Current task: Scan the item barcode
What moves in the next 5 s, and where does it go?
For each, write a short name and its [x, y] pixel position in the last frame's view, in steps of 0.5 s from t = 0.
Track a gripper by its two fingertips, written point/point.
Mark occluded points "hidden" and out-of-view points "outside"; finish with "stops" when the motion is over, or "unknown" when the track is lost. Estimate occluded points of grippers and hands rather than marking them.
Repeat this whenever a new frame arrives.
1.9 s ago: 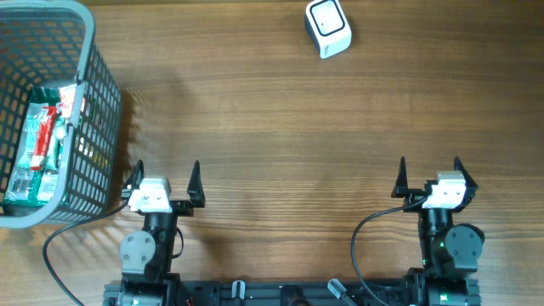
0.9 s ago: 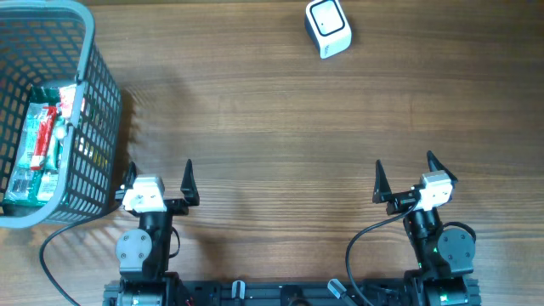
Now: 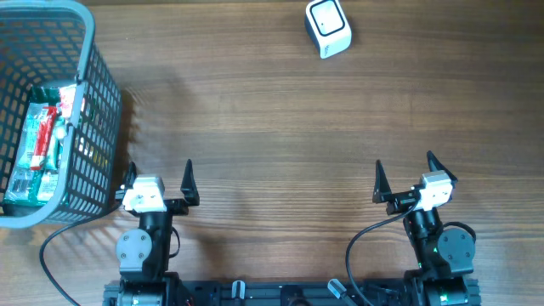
robot's left gripper: [137, 163]/[183, 161] [137, 163]/[183, 161] [137, 163]/[183, 161] [146, 155]/[193, 160] [121, 104]/[179, 114] [102, 27]/[158, 22] outside/[29, 50] [36, 138]/[67, 114] [50, 140]/[72, 124] [66, 148]/[82, 136] [68, 142]/[76, 135]

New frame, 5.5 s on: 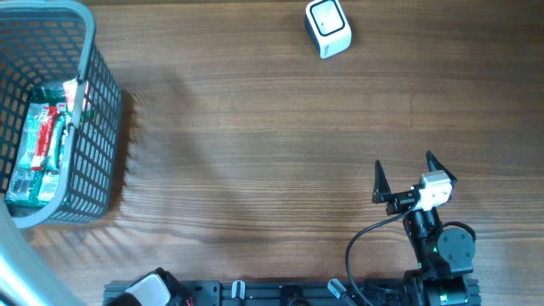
yellow bottle with silver cap: hidden hidden [252, 89] hidden hidden hidden [343, 142] stops
robot's left gripper: outside [142, 49]/[154, 44] [285, 96]/[297, 96] [326, 112]/[337, 112] [341, 124]/[351, 124] [346, 129]/[357, 129] [344, 133]/[356, 133] [330, 126]/[372, 133] outside outside/[21, 40] [32, 93]/[72, 70]

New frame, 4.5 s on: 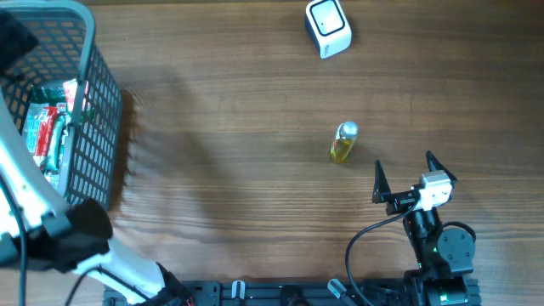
small round jar with green lid: [88, 113] [88, 113] [88, 113] [88, 113] [88, 113] [88, 113] [86, 111] [85, 109] [83, 106] [129, 82] [182, 82]
robot's left gripper: outside/[21, 40] [32, 93]/[72, 70] [68, 115]/[97, 99] [70, 109]/[91, 97] [72, 103]/[80, 98] [71, 111]/[86, 102] [62, 121]/[99, 100] [72, 120]/[99, 105] [66, 103]/[84, 92] outside/[12, 5] [202, 71]/[223, 67]

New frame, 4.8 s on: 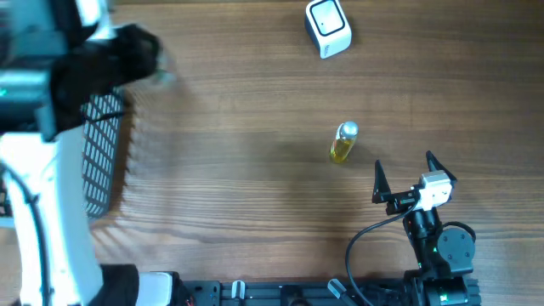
small round jar with green lid: [156, 68] [221, 102] [286, 136] hidden [296, 144] stops
robot's left gripper: [129, 50]/[153, 43] [251, 97]/[271, 95] [274, 122]/[293, 119] [288, 133]/[311, 133] [280, 131]/[321, 130] [242, 100]/[279, 93] [244, 109]/[244, 109] [265, 126]/[265, 126] [281, 139]/[281, 139] [217, 84]/[245, 85] outside

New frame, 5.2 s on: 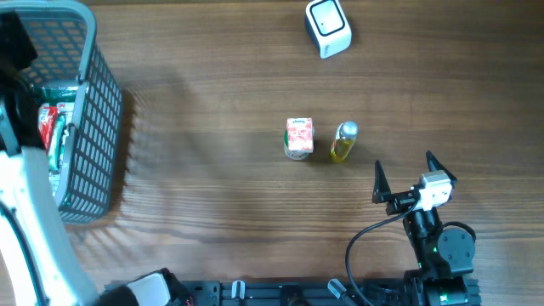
large green and white packet: [44, 144] [44, 144] [44, 144] [44, 144] [44, 144] [45, 131] [51, 78] [86, 61] [162, 95] [239, 130] [236, 131]
red stick sachet: [43, 138] [43, 138] [43, 138] [44, 138] [46, 139] [48, 133] hidden hidden hidden [245, 110] [243, 115]
robot's left gripper: outside outside/[24, 86] [25, 122]/[69, 124] [32, 138]/[73, 137] [45, 146]/[75, 145] [57, 134]/[65, 134] outside [111, 22]/[116, 23] [225, 91]/[229, 91] [247, 115]/[250, 116] [245, 121]/[247, 121]

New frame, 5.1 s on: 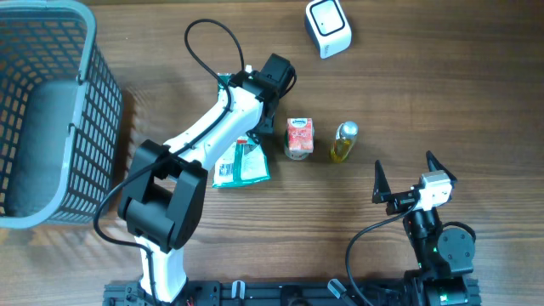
large green and white packet: [235, 131] [218, 137] stops
red stick sachet: [243, 116] [238, 128] [252, 138] stops
robot's left gripper: [244, 122]/[247, 122] [223, 126]/[245, 130] [230, 110]/[239, 110] [246, 130]/[252, 130] [257, 146]/[264, 145] [254, 150]/[260, 150] [253, 151]/[260, 151] [209, 94]/[223, 90] [154, 108]/[194, 88] stops
robot's right gripper: [378, 162]/[425, 152] [378, 162]/[425, 152] [378, 162]/[425, 152] [378, 162]/[425, 152] [378, 162]/[425, 152] [378, 162]/[425, 152] [378, 162]/[425, 152] [378, 162]/[425, 152] [378, 162]/[425, 152] [375, 163]/[420, 153] [398, 157]/[453, 143]

